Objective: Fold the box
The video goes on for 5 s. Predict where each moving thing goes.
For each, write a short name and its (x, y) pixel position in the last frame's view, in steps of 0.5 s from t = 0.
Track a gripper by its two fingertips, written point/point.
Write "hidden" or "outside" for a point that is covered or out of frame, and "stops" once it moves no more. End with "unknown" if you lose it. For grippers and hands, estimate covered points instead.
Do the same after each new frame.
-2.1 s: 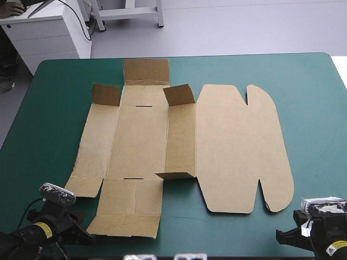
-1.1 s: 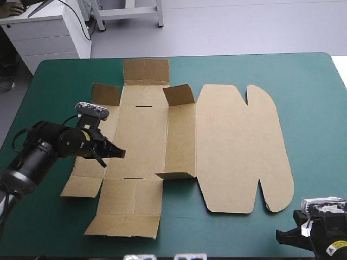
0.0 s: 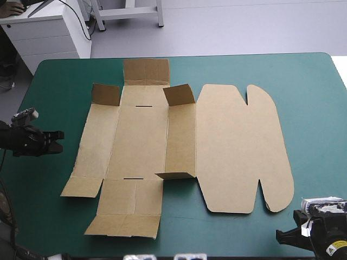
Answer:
brown cardboard box: (182, 147) (182, 147) (182, 147) (182, 147) (182, 147) (185, 147) (186, 151) (199, 159) (214, 168) (217, 175) (218, 179)
left gripper: (62, 147)/(62, 149) (68, 150)/(62, 154) (76, 150)/(62, 157) (88, 149)/(74, 157) (106, 147)/(88, 154) (107, 149)/(103, 151) (109, 145)/(107, 146) (137, 131)/(136, 133) (170, 116)/(170, 118) (185, 110)/(185, 113) (194, 109)/(194, 111)
right gripper: (295, 213)/(297, 212) (295, 213)/(297, 212) (295, 213)/(297, 212) (295, 213)/(297, 212) (295, 213)/(298, 212) (296, 213)/(298, 212) (296, 213)/(298, 212) (296, 213)/(298, 212) (296, 213)/(298, 212) (296, 213)/(298, 212) (305, 202)/(307, 201)

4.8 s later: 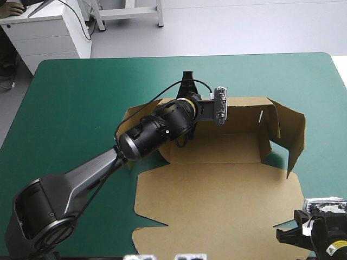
left gripper: (189, 110)/(189, 112) (198, 109)/(198, 111) stops
right gripper: (296, 213)/(298, 212) (314, 183)/(316, 182) (320, 128)/(323, 127) (315, 97)/(317, 96) (305, 105)/(307, 104) (295, 112)/(296, 111) (290, 127)/(291, 126) (287, 144)/(288, 142) (282, 154)/(284, 151) (276, 158)/(278, 153) (270, 159)/(275, 154)

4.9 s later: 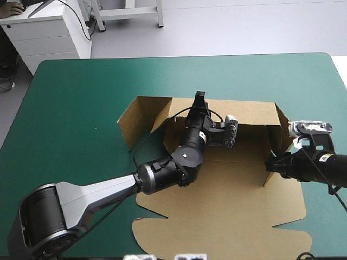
right gripper: (270, 161)/(273, 155) (274, 147)/(285, 144) (271, 149)/(282, 146) (266, 156)/(273, 153) (274, 162)/(276, 157) (289, 161)/(291, 158) (294, 150)/(296, 146) (291, 114)/(293, 112) (284, 104)/(286, 102) (279, 118)/(280, 115) (274, 133)/(278, 129)

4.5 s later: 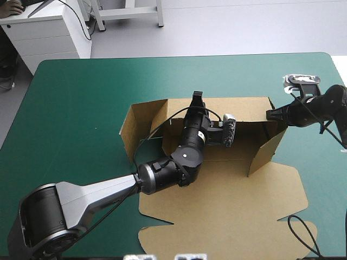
brown cardboard box: (219, 179) (218, 179) (218, 179) (217, 178) (217, 177) (218, 177) (219, 177) (222, 177) (226, 177) (224, 177) (219, 177)
left gripper: (197, 109)/(197, 111) (196, 109)/(196, 111) (196, 109)/(196, 111) (196, 108)/(196, 111) (195, 108)/(195, 110) (197, 107)/(196, 112) (200, 103)/(198, 120) (208, 104)/(205, 131) (229, 120)/(223, 149) (190, 105)/(202, 123) (83, 52)/(131, 53)
right gripper: (278, 119)/(280, 116) (274, 135)/(278, 130) (271, 145)/(277, 138) (266, 140)/(276, 132) (258, 131)/(271, 124) (255, 125)/(269, 120) (258, 121)/(266, 119) (259, 120)/(264, 119) (260, 120)/(264, 119) (257, 120)/(261, 119) (250, 119)/(254, 118)

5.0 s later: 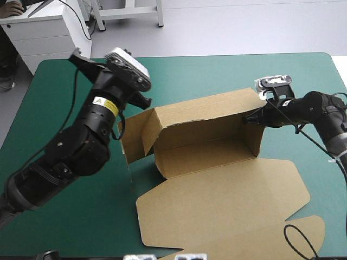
brown cardboard box: (219, 177) (210, 178) (203, 178) (199, 173) (197, 166) (197, 166) (197, 166) (198, 167) (202, 145) (204, 125) (199, 121)
left gripper: (77, 51)/(126, 52) (43, 69)/(87, 70) (19, 88)/(58, 88) (48, 106)/(77, 107) (61, 110)/(70, 111) (62, 111)/(68, 112) (63, 113)/(66, 113) (63, 114)/(65, 114) (65, 107)/(67, 109) (72, 100)/(73, 102) (97, 90)/(97, 92)
right gripper: (249, 119)/(253, 118) (244, 118)/(248, 117) (239, 116)/(243, 115) (235, 108)/(239, 108) (234, 103)/(238, 102) (234, 108)/(238, 107) (234, 113)/(238, 112) (236, 118)/(240, 117) (253, 99)/(257, 99) (268, 82)/(272, 81) (271, 75)/(275, 74)

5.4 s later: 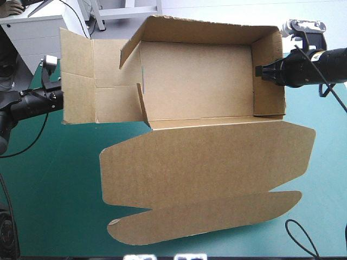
brown cardboard box: (196, 125) (195, 124) (187, 129) (180, 135) (175, 140) (172, 146) (175, 151) (175, 158) (169, 178) (168, 184) (168, 185)
left gripper: (104, 89)/(104, 92) (108, 87)/(108, 89) (110, 87)/(110, 89) (111, 87)/(111, 89) (115, 93)/(115, 96) (121, 106)/(121, 108) (123, 114)/(120, 117) (122, 118)/(113, 120) (123, 134)/(114, 134) (125, 139)/(119, 139) (128, 143)/(123, 142)
right gripper: (266, 76)/(271, 76) (256, 79)/(261, 78) (240, 79)/(244, 79) (225, 81)/(230, 81) (215, 84)/(219, 83) (208, 88)/(212, 86) (208, 92)/(213, 91) (213, 103)/(217, 102) (211, 127)/(215, 126) (212, 136)/(216, 135) (212, 138)/(215, 137)

